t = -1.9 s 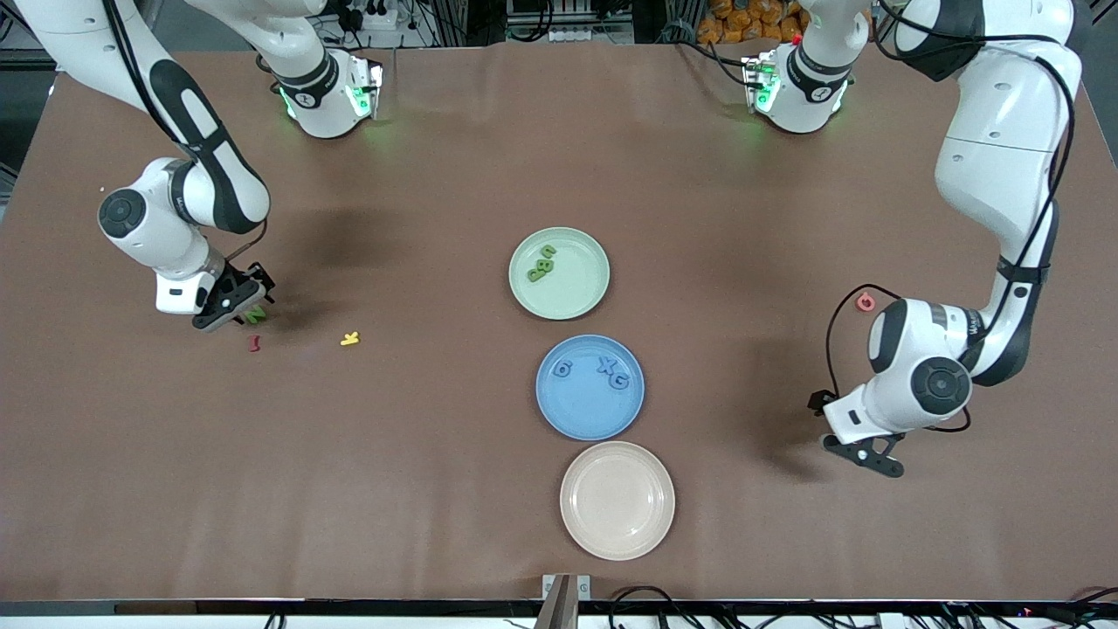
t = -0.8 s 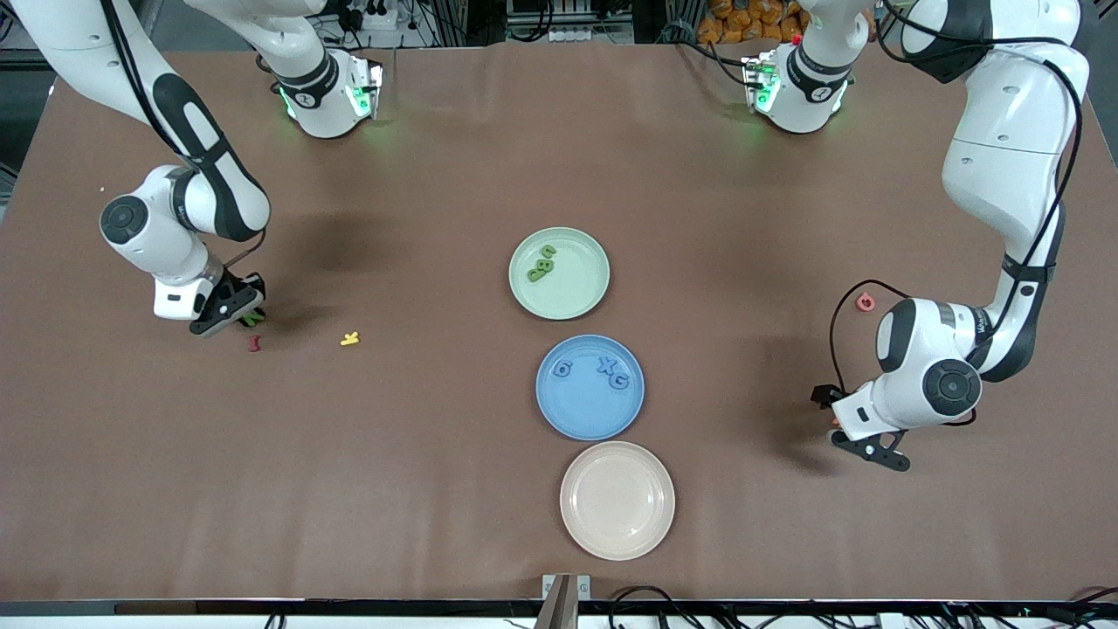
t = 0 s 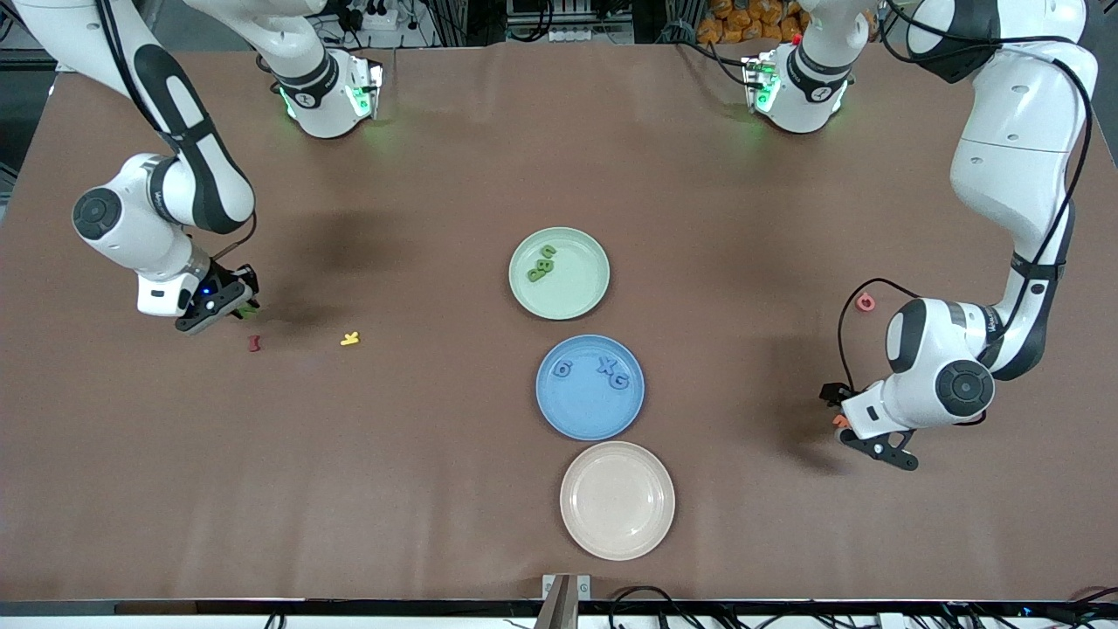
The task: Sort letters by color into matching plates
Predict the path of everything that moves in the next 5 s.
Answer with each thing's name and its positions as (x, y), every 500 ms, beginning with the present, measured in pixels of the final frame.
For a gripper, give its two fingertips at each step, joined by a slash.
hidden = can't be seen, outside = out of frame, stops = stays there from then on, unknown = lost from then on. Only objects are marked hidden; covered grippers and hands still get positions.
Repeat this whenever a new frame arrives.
green letter: (248, 311) (269, 310) (301, 309) (353, 303) (403, 297) (453, 290) (498, 280) (526, 272) (538, 266) stops
robot's left gripper: (831, 402)/(876, 421) (842, 407)/(869, 418) (846, 409)/(867, 417) (824, 411)/(844, 419) (790, 408)/(811, 414) (736, 394)/(757, 398) (655, 366)/(676, 366) (601, 366)/(622, 365) (590, 381)/(613, 379) (591, 392)/(638, 389) (660, 407)/(711, 409)
robot's right gripper: (241, 314)/(254, 305) (252, 309)/(266, 301) (294, 312)/(308, 305) (350, 306)/(364, 300) (391, 299)/(406, 295) (450, 290)/(465, 289) (490, 281)/(504, 283) (508, 278)/(523, 281) (524, 261)/(539, 263) (529, 259)/(544, 262) (536, 264)/(550, 267)

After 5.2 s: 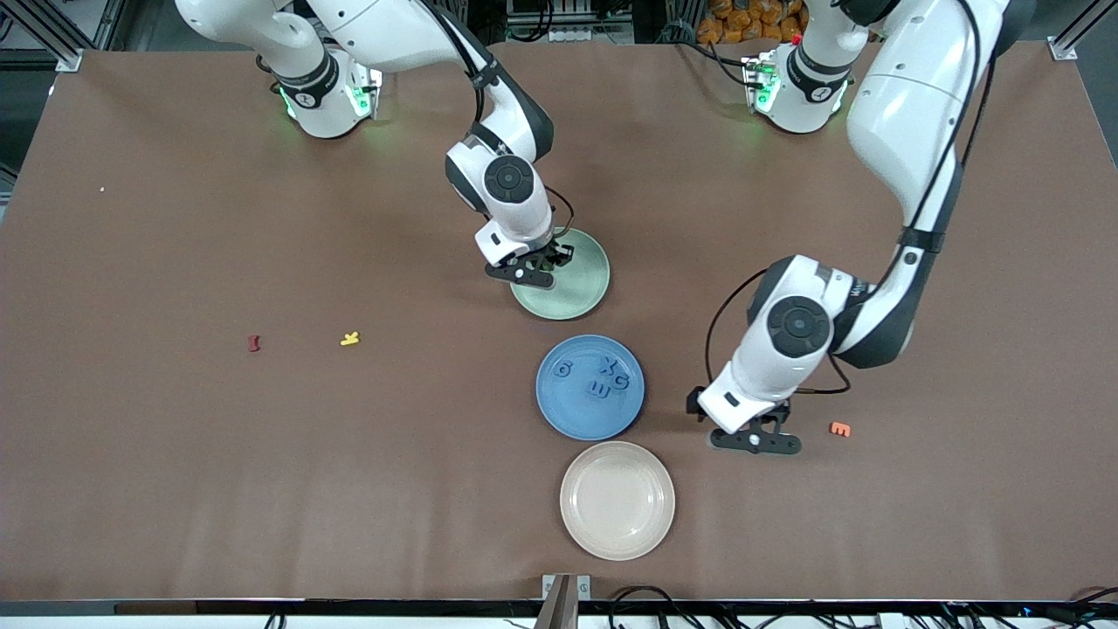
robot's left gripper: (701, 417)/(752, 422) (744, 417)/(799, 422) (793, 375)/(851, 379) (891, 344)/(949, 346) (937, 316)/(1002, 317) (971, 261)/(1039, 251) (940, 262)/(1013, 267) (957, 248)/(1032, 254) (965, 217)/(1041, 224) (961, 211)/(1037, 215) (973, 222)/(1051, 226)
robot's right gripper: (537, 263)/(552, 266) (527, 257)/(563, 264) (519, 249)/(563, 258) (487, 239)/(534, 251) (431, 224)/(483, 237) (361, 218)/(418, 232) (274, 219)/(334, 224) (185, 228)/(250, 227) (124, 232)/(193, 227) (96, 226)/(168, 223) (86, 219)/(157, 217)

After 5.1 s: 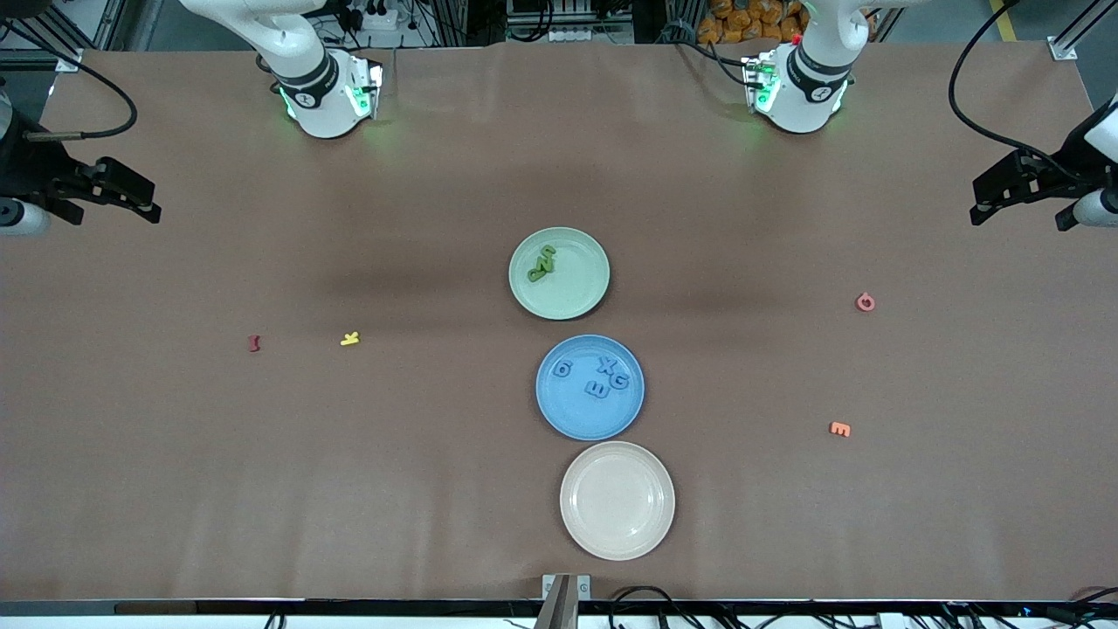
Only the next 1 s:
robot's right gripper: (87, 219)/(157, 217) (99, 219)/(170, 215) (117, 219)/(188, 212)

